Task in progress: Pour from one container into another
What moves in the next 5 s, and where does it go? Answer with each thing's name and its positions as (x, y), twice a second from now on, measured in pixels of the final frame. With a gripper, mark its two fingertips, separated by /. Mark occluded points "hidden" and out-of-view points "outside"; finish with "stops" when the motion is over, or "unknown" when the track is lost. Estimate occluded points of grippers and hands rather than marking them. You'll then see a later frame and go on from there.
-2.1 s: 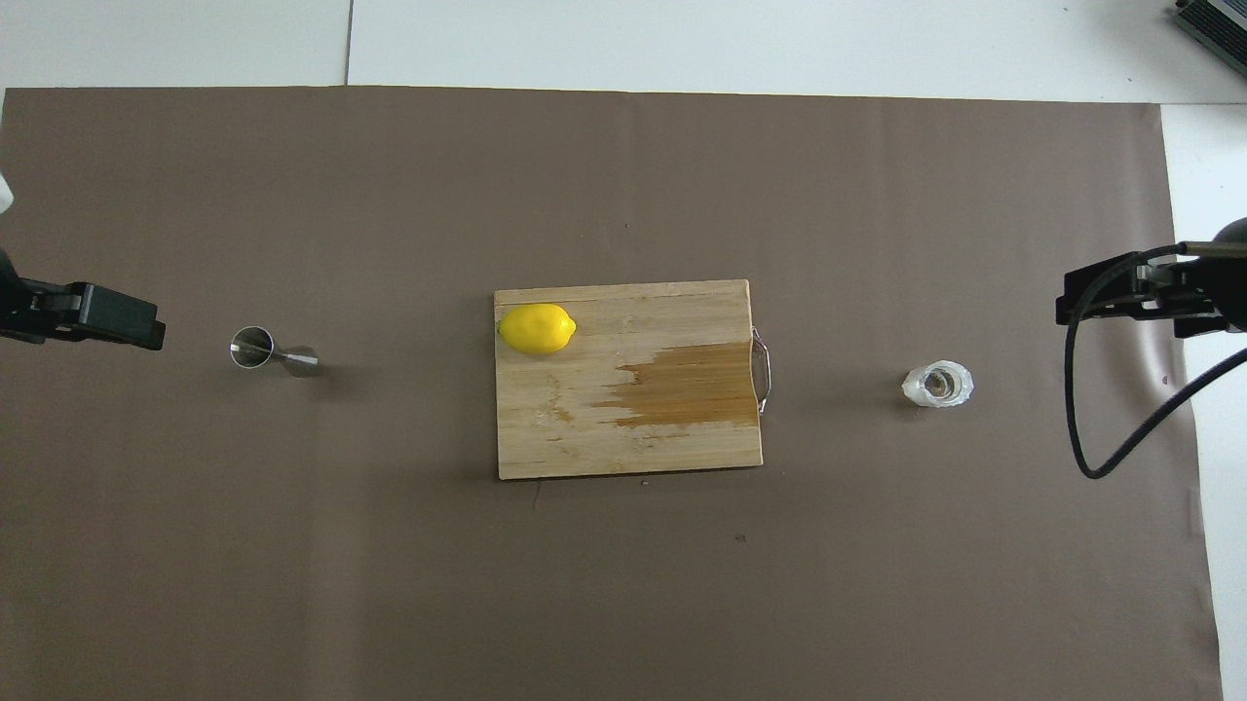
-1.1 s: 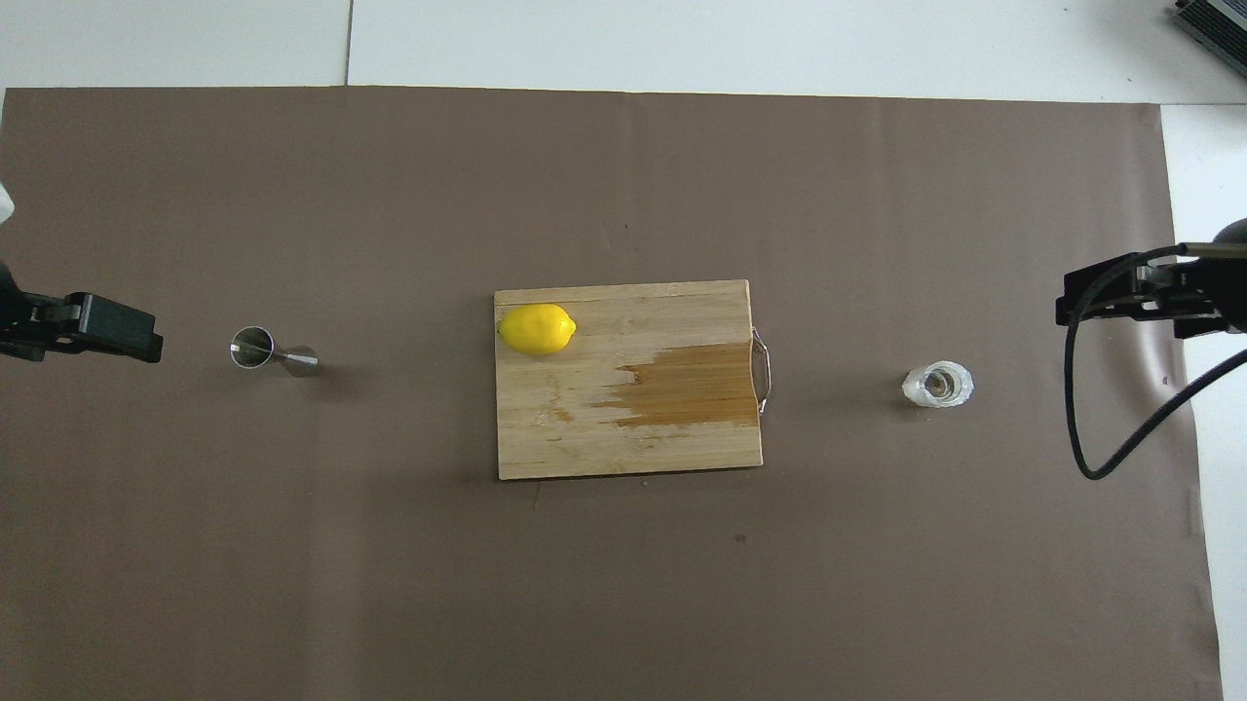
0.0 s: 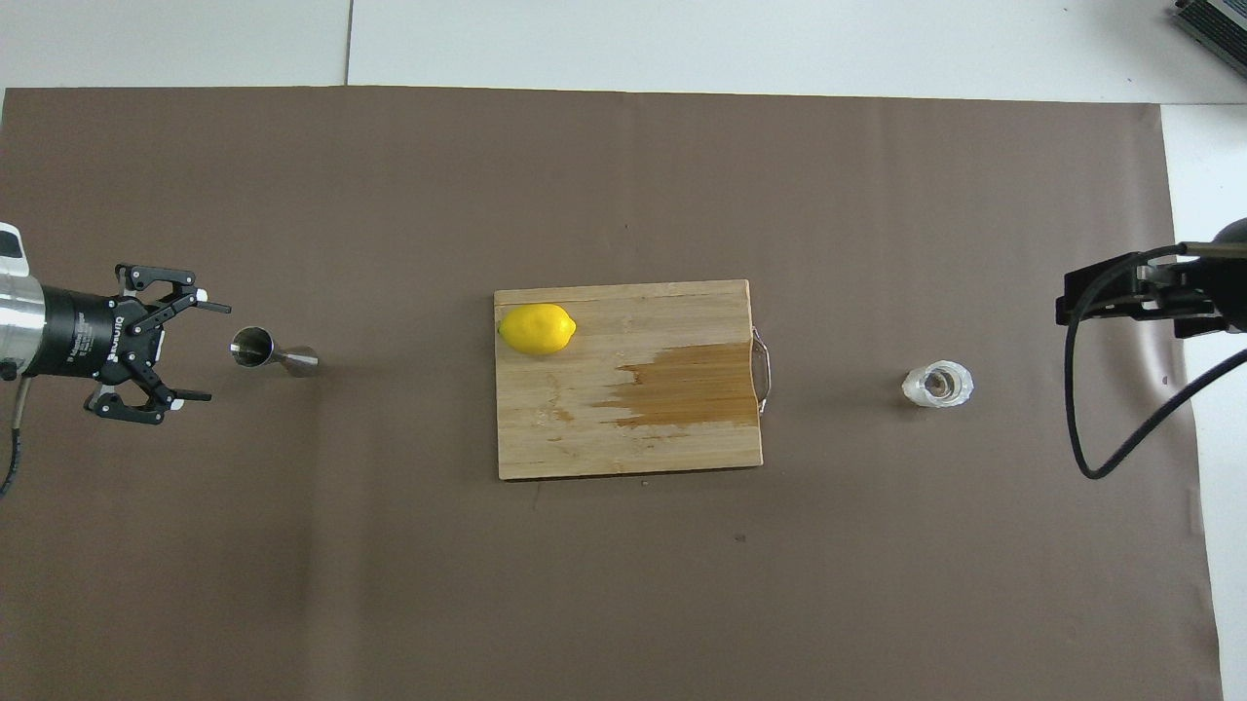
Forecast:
steel jigger: (271, 354) (271, 354) (271, 354) (271, 354) (271, 354) (271, 354) (271, 354) (271, 354) (271, 352) (269, 337) (340, 298)
robot's left gripper: (210, 305)/(191, 387) (209, 303)/(234, 378) (205, 320)/(243, 383) (208, 318)/(248, 378) (221, 312)/(262, 372) (225, 312)/(263, 365) (233, 318)/(264, 362) (234, 321)/(262, 360) (238, 325)/(260, 356) (234, 311)/(258, 343) (313, 265)/(332, 304)

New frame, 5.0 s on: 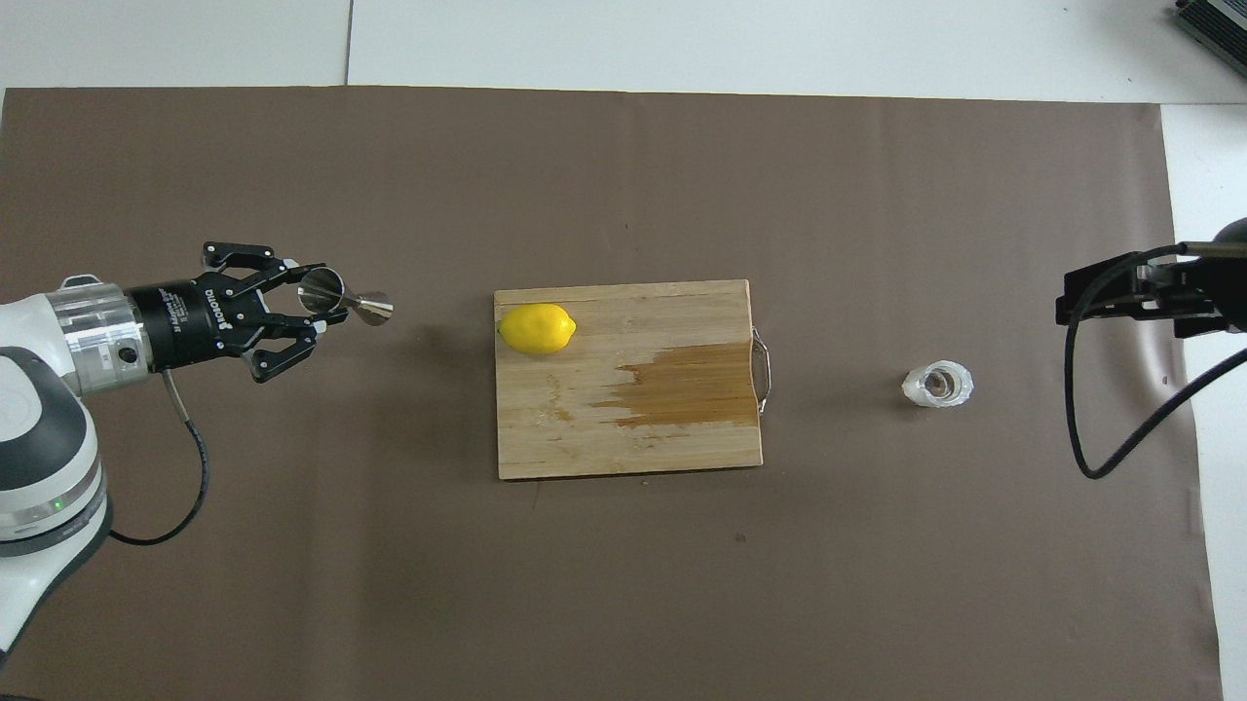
steel jigger: (341, 298) (468, 288) (602, 309) (684, 345) (708, 358) stops
robot's left gripper: (315, 265)/(333, 304) (450, 256)/(470, 296) (587, 282)/(614, 317) (674, 320)/(699, 355) (696, 337)/(720, 370) (685, 318)/(730, 382) (646, 248)/(685, 327) (557, 175)/(561, 264) (501, 182)/(455, 244) (421, 226)/(343, 247) (273, 266)/(187, 266)
robot's right gripper: (1177, 322)/(1066, 311) (1178, 322)/(1066, 311) (1177, 322)/(1066, 311) (1178, 322)/(1066, 311) (1178, 322)/(1066, 311) (1178, 322)/(1066, 311) (1178, 323)/(1066, 311) (1172, 328)/(1062, 317) (1156, 328)/(1057, 354) (1074, 314)/(1022, 390) (994, 330)/(994, 409)

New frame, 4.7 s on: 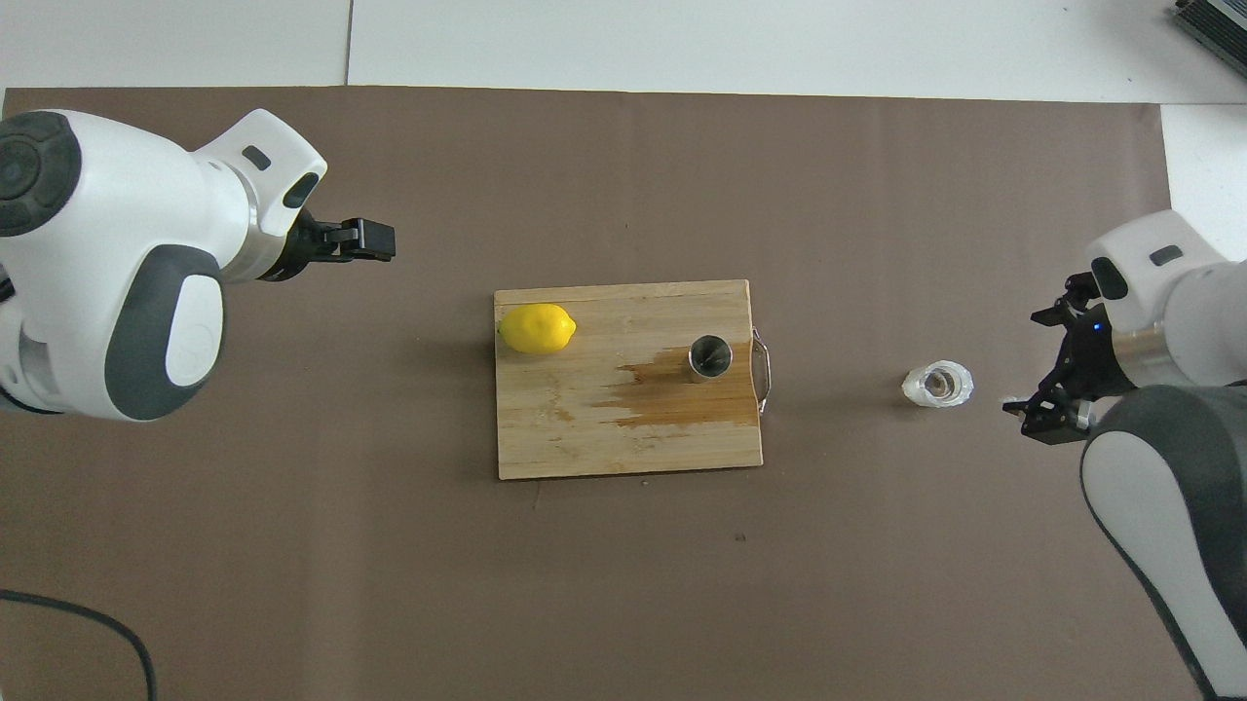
small clear glass: (937, 384) (937, 384) (937, 384) (937, 384) (936, 384) (928, 377) (892, 357) (841, 342) (810, 339) (775, 346) hidden
robot's left gripper: (376, 245)/(294, 252) (202, 284)/(112, 283) (131, 302)/(31, 298) (125, 314)/(15, 302) (174, 332)/(67, 313) (174, 330)/(63, 321) (179, 339)/(70, 331) stops
robot's right gripper: (1038, 322)/(1013, 404) (977, 332)/(986, 406) (952, 338)/(967, 408) (934, 348)/(947, 415) (933, 354)/(944, 416) (919, 363)/(922, 399) (883, 340)/(884, 377) (837, 324)/(837, 363) (818, 321)/(816, 362) (785, 324)/(785, 366) (770, 317)/(774, 359)

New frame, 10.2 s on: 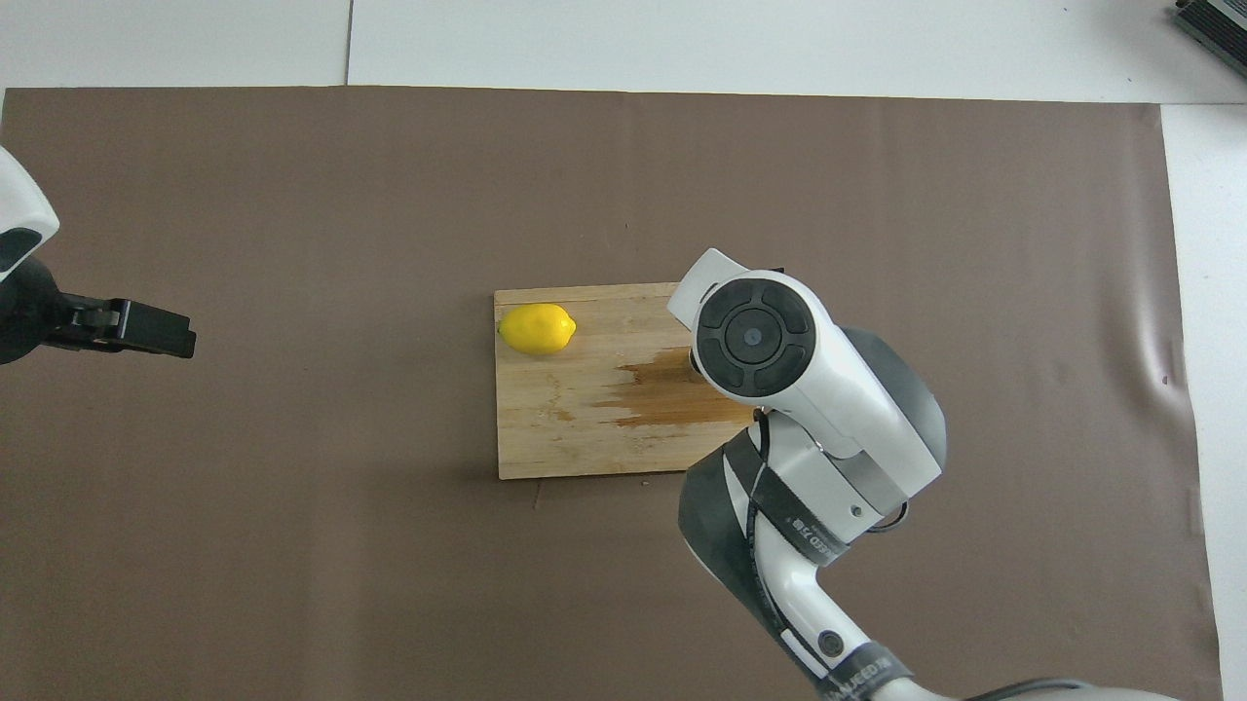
small clear glass: hidden (803, 343) (856, 341) (895, 358) (909, 370) stops
robot's right gripper: (780, 319)/(786, 361) (819, 317)/(823, 358) (864, 326)/(868, 365) (897, 344)/(902, 381) (905, 355)/(912, 390) (903, 355)/(912, 397) (917, 326)/(925, 395) (955, 263)/(938, 336) (986, 228)/(946, 302) (1030, 217)/(955, 261) (1074, 262)/(982, 260)

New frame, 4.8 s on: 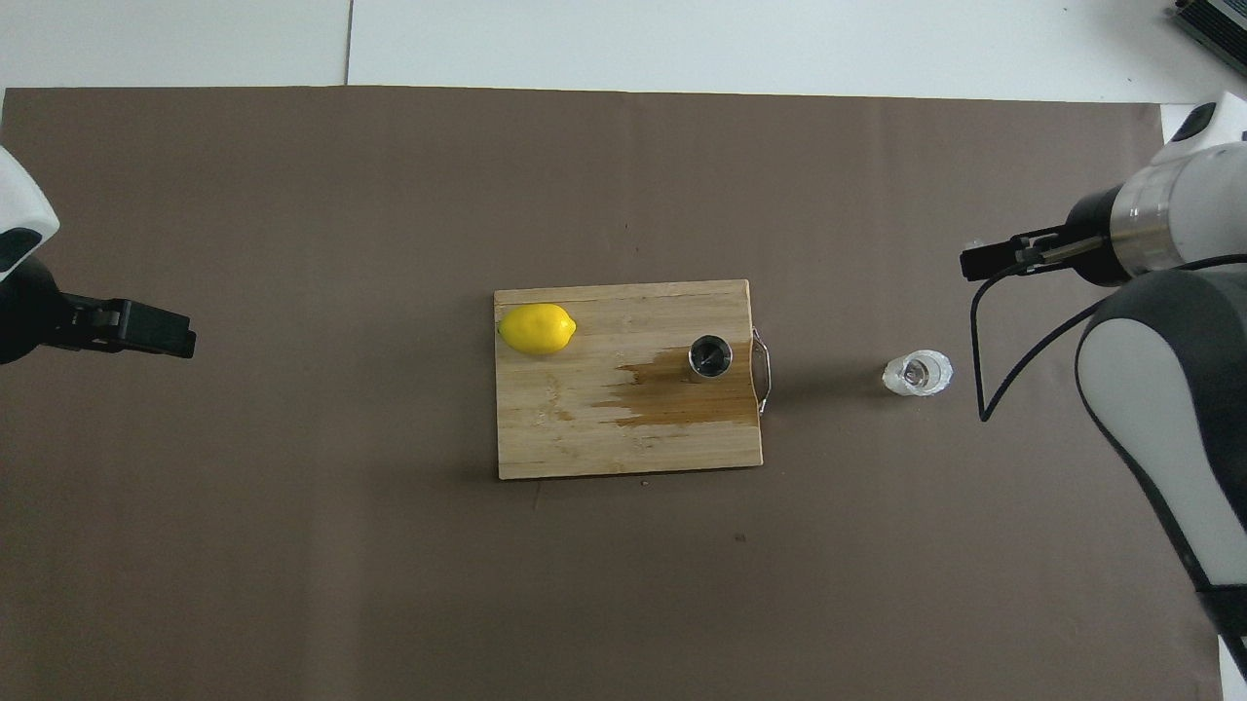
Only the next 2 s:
robot's right gripper: (1055, 244)/(968, 262) (1103, 293)/(1004, 278) (1146, 311)/(1039, 291) (1134, 340)/(1027, 322) (1146, 355)/(1035, 340)

